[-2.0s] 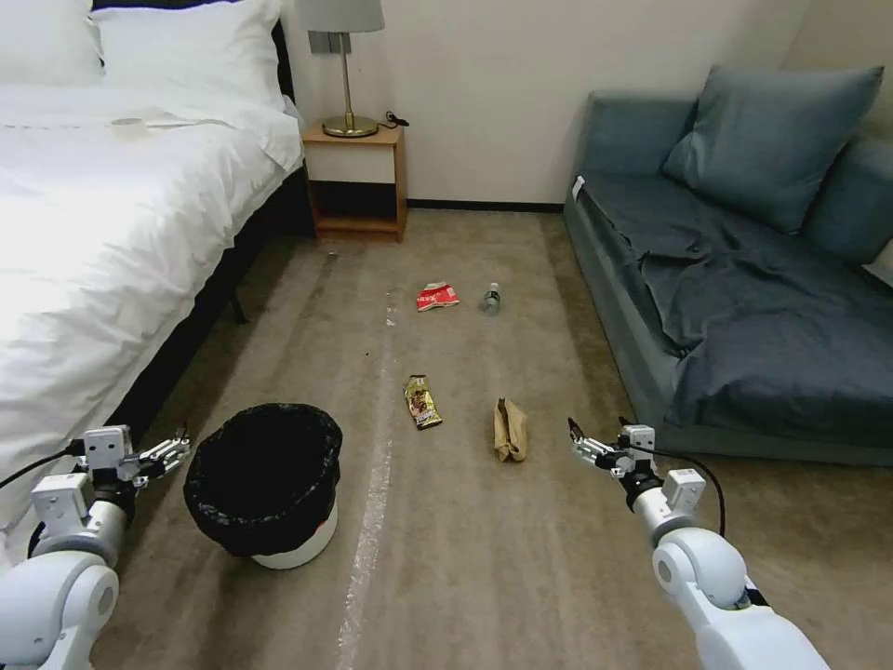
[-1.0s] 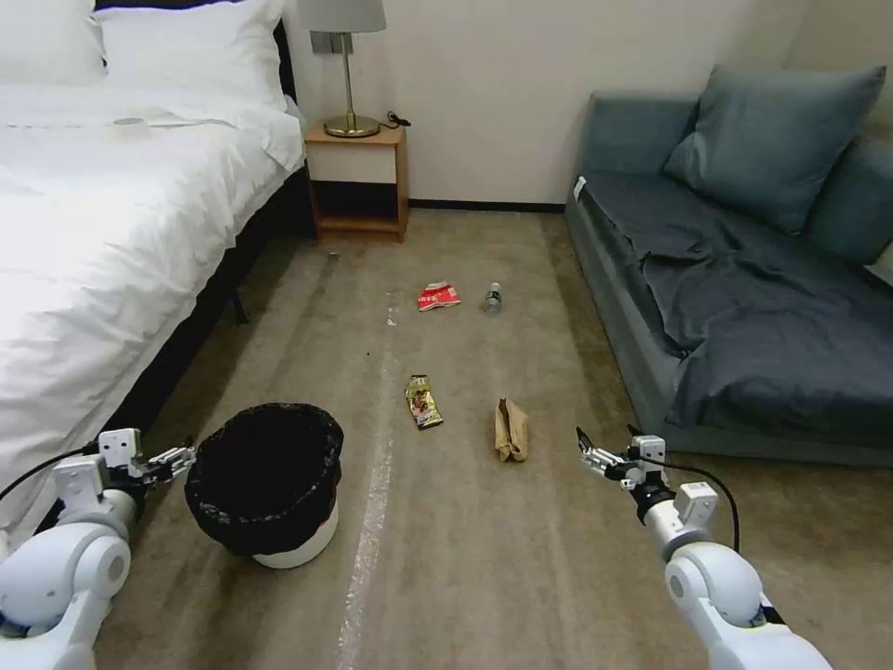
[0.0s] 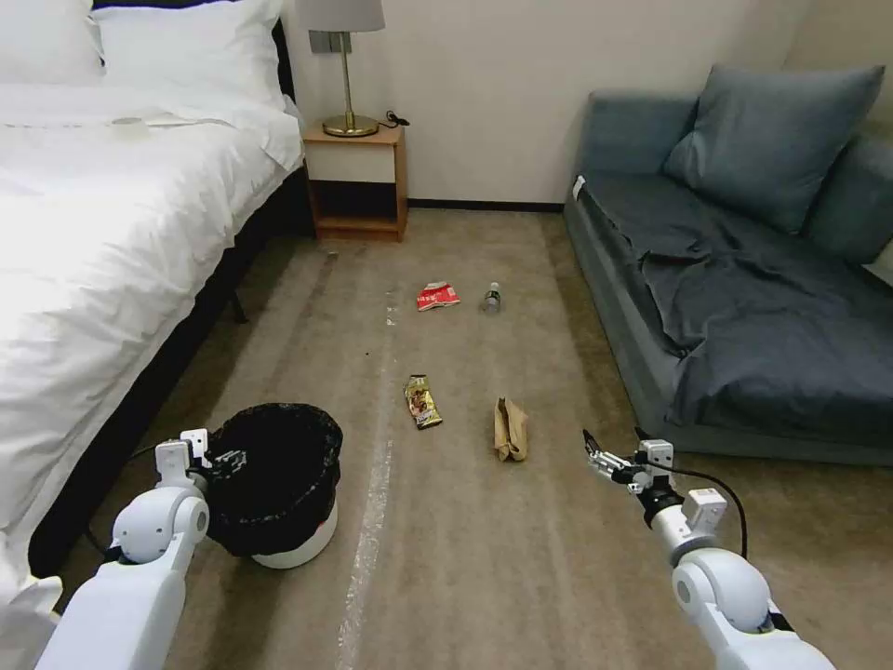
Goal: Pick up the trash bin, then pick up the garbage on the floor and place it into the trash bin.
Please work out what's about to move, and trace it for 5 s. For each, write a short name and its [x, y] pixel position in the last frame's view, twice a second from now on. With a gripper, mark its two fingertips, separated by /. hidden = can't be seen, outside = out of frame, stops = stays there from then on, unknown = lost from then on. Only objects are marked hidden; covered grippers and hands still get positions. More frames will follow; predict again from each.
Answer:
white trash bin with black liner: [264, 486] [259, 474] [247, 464] [230, 455] [232, 444] [233, 432] [239, 423] [249, 418] [259, 422] stops
brown paper bag: [511, 430] [511, 430] [511, 430] [511, 430] [511, 430] [511, 430] [511, 430] [511, 430] [512, 432] [513, 439] [515, 456]
gold snack wrapper: [423, 402] [423, 402] [423, 402] [423, 402] [423, 402] [423, 402] [423, 402] [423, 402] [424, 403] [423, 410] [422, 425]
robot's left gripper: [194, 460]/[237, 454] [193, 470]/[206, 468] [171, 470]/[179, 469] [162, 447]/[169, 447] [184, 419]/[187, 419] [198, 404]/[201, 405] [188, 393]/[191, 393] [198, 390]/[201, 390] [208, 395]/[211, 395] stops
robot's right gripper: [637, 431]/[586, 434] [629, 432]/[579, 434] [625, 438]/[575, 440] [626, 441]/[576, 443] [614, 441]/[567, 445] [625, 433]/[578, 438] [625, 434]/[578, 439] [627, 439]/[582, 443] [624, 442]/[579, 447] [615, 441]/[572, 446] [606, 440]/[564, 445]

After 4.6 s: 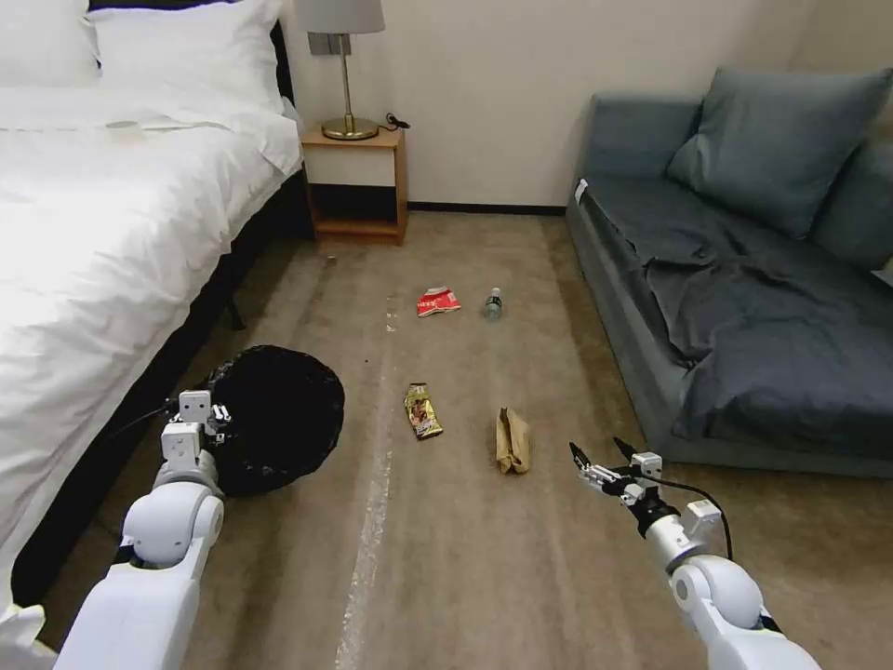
white trash bin with black liner: [266, 420] [263, 417] [260, 415] [258, 419] [258, 420] [254, 426] [248, 426] [261, 434] [266, 437] [261, 440] [259, 445]
brown paper bag: [513, 441] [516, 460] [518, 479] [526, 525] [533, 567] [537, 585] [537, 585] [537, 585] [543, 578] [536, 581] [530, 584]
gold snack wrapper: [423, 412] [422, 428] [421, 444] [420, 482] [420, 516] [420, 532] stops
robot's left gripper: [210, 394]/[213, 394] [208, 393]/[211, 392] [201, 389]/[204, 389] [200, 394]/[203, 394] [198, 395]/[201, 395] [192, 398]/[195, 398] [184, 399]/[187, 399] [197, 410]/[200, 410] [204, 412]/[207, 412] [199, 414]/[202, 414] [197, 419]/[200, 419]
robot's right gripper: [615, 441]/[572, 446] [605, 440]/[563, 445] [600, 442]/[559, 447] [595, 444]/[554, 449] [594, 447]/[553, 452] [592, 458]/[550, 464] [573, 516]/[532, 524] [542, 555]/[503, 571] [536, 547]/[498, 559] [526, 556]/[492, 567] [510, 551]/[498, 555]

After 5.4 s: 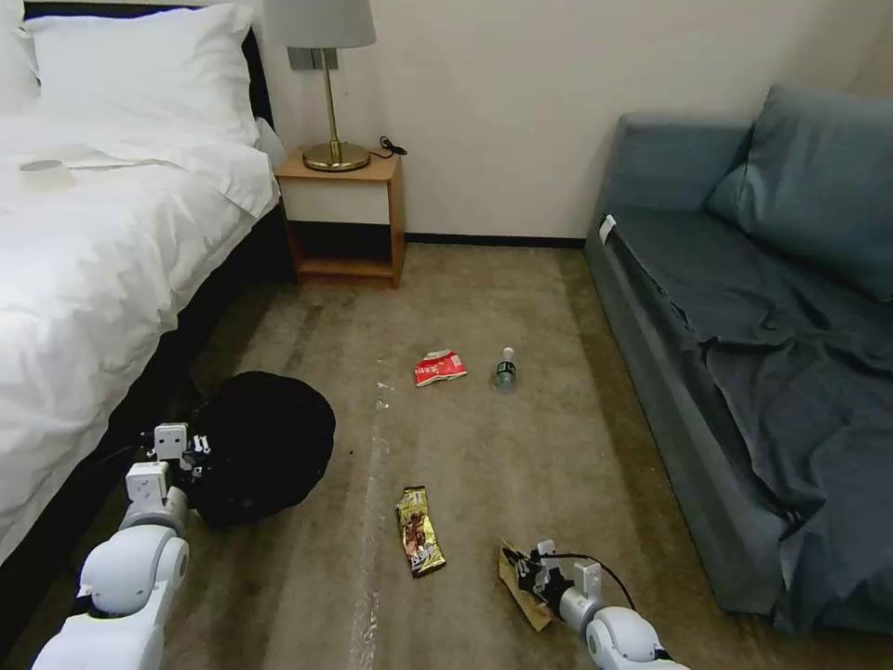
white trash bin with black liner: [258, 449] [261, 451] [286, 452] [310, 446] [328, 441] [322, 440] [320, 442] [303, 449] [283, 457] [268, 467] [261, 479]
brown paper bag: [527, 586] [532, 579] [513, 484] [445, 435] [384, 398] [349, 415] [323, 458] [300, 474] [278, 482] [262, 492] [254, 503]
robot's left gripper: [195, 424]/[198, 424] [199, 424]/[202, 424] [227, 426]/[230, 426] [264, 425]/[266, 425] [279, 418]/[281, 418] [274, 416]/[276, 416] [269, 422]/[272, 422] [257, 424]/[260, 424] [236, 432]/[238, 432] [204, 442]/[207, 442] [197, 453]/[200, 453]
robot's right gripper: [506, 552]/[506, 552] [511, 539]/[510, 539] [492, 454]/[492, 454] [444, 372]/[443, 372] [362, 367]/[362, 367] [324, 386]/[323, 387] [328, 380]/[306, 391] [376, 367]/[338, 385] [450, 375]/[414, 387] [513, 434]/[478, 449] [507, 488]/[472, 509]

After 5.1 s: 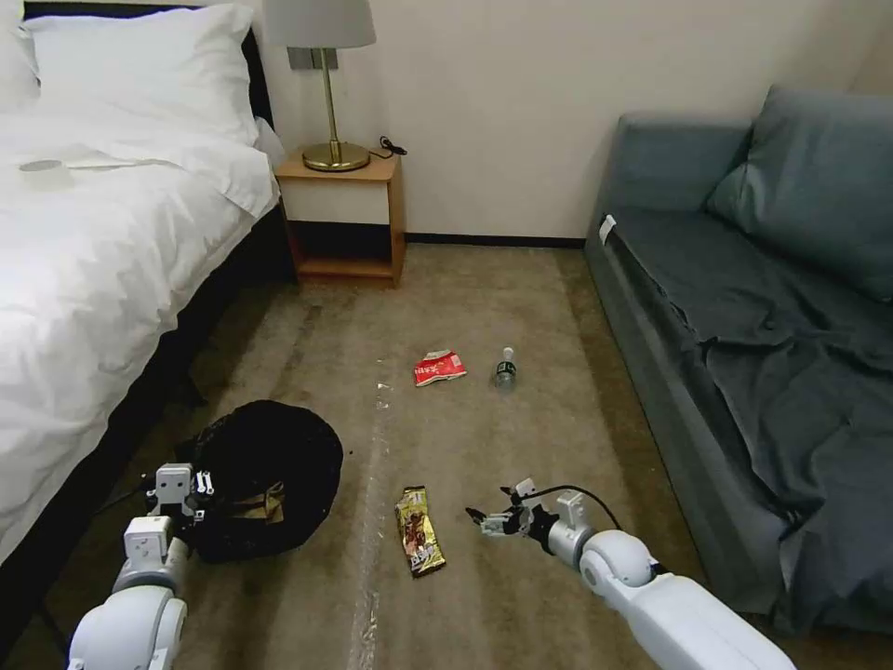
white trash bin with black liner: [260, 482] [254, 489] [248, 493] [246, 497] [241, 502] [239, 501] [241, 502] [242, 506] [243, 511] [264, 509] [283, 507]
brown paper bag: [253, 505] [249, 511] [244, 515] [241, 516] [237, 522] [236, 521] [238, 522] [240, 525] [241, 529] [260, 527] [277, 525]
gold snack wrapper: [420, 532] [420, 532] [420, 532] [420, 532] [420, 532] [420, 532] [409, 529] [405, 529] [402, 529] [427, 496] [448, 461]
robot's left gripper: [198, 455]/[201, 455] [195, 467]/[198, 467] [182, 469]/[185, 469] [181, 472]/[184, 471] [175, 479]/[178, 479] [172, 479]/[175, 479] [175, 479]/[179, 479] [175, 482]/[178, 482] [177, 489]/[180, 488] [188, 483]/[191, 483] [220, 486]/[223, 485]
robot's right gripper: [502, 491]/[467, 511] [461, 514]/[426, 536] [451, 527]/[416, 550] [439, 534]/[404, 558] [437, 544]/[402, 570] [436, 546]/[403, 572] [431, 550]/[404, 571] [424, 554]/[408, 567] [421, 561]/[414, 567] [432, 540]/[432, 540] [455, 494]/[455, 494]

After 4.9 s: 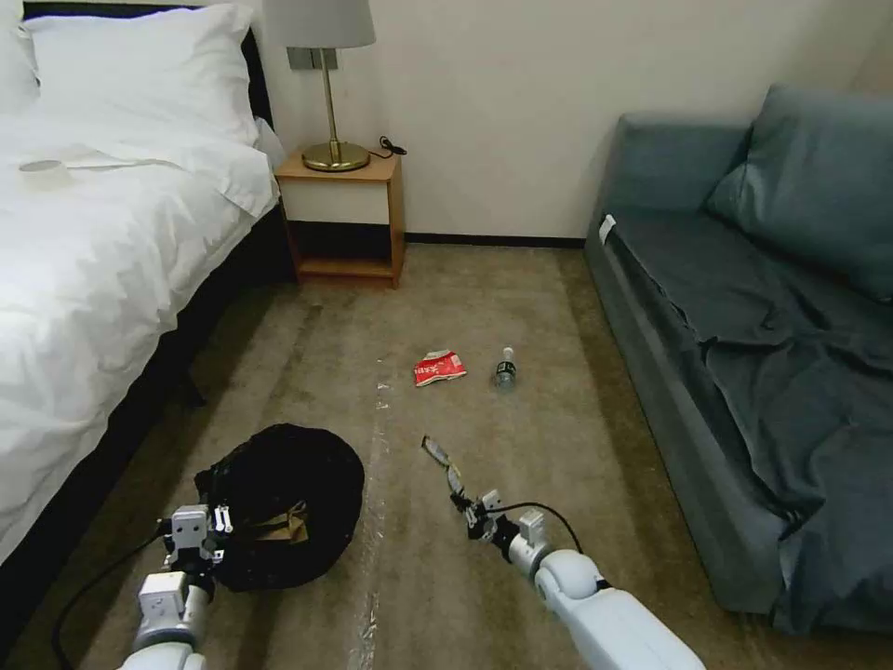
white trash bin with black liner: [280, 507] [294, 507] [314, 496] [318, 487] [318, 483] [318, 480] [306, 475] [288, 476] [279, 464] stops
brown paper bag: [275, 525] [287, 523] [307, 512] [311, 505] [309, 502] [307, 499] [294, 497] [277, 498] [268, 486] stops
gold snack wrapper: [446, 470] [452, 422] [456, 401] [389, 420] [353, 427] [317, 434] [313, 470] [292, 482] [280, 471] stops
robot's left gripper: [211, 485]/[214, 485] [232, 485]/[235, 485] [253, 475]/[256, 475] [259, 465]/[262, 464] [264, 460]/[267, 460] [262, 457]/[265, 457] [244, 456]/[246, 456] [224, 458]/[227, 458] [212, 443]/[215, 443] stops
robot's right gripper: [449, 506]/[449, 506] [459, 454]/[459, 454] [468, 435]/[468, 435] [402, 459]/[401, 459] [331, 459]/[331, 460] [331, 464]/[319, 475] [359, 469]/[325, 502] [427, 414]/[386, 439] [518, 391]/[476, 403] [568, 414]/[526, 423] [589, 423]/[546, 433]

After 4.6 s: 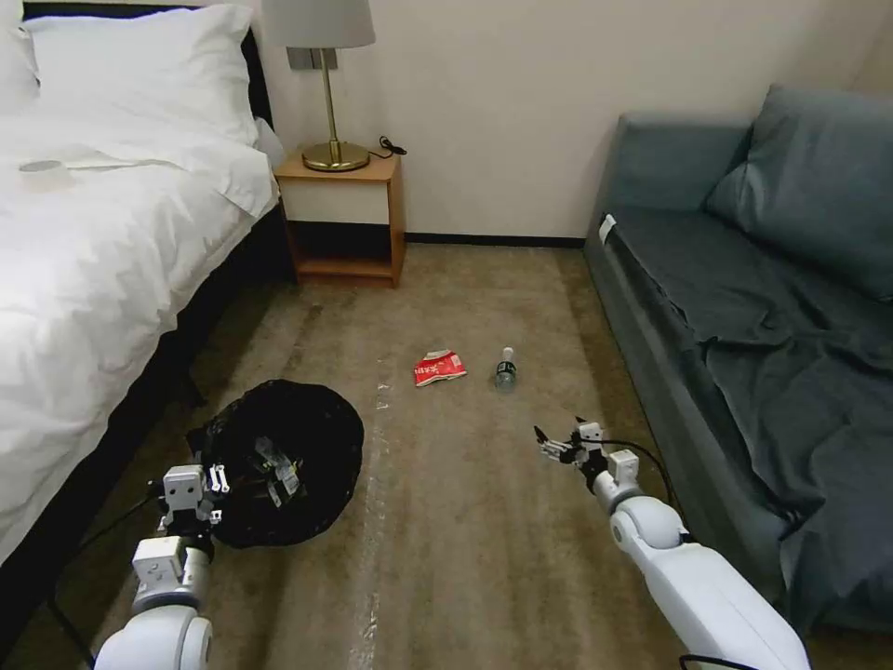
robot's right gripper: [575, 418]/[533, 428] [590, 425]/[547, 435] [592, 431]/[549, 442] [580, 432]/[538, 443] [566, 432]/[525, 442] [554, 431]/[514, 441] [550, 435]/[511, 445] [548, 437]/[509, 448] [546, 441]/[507, 451] [546, 446]/[507, 456] [543, 448]/[504, 458]

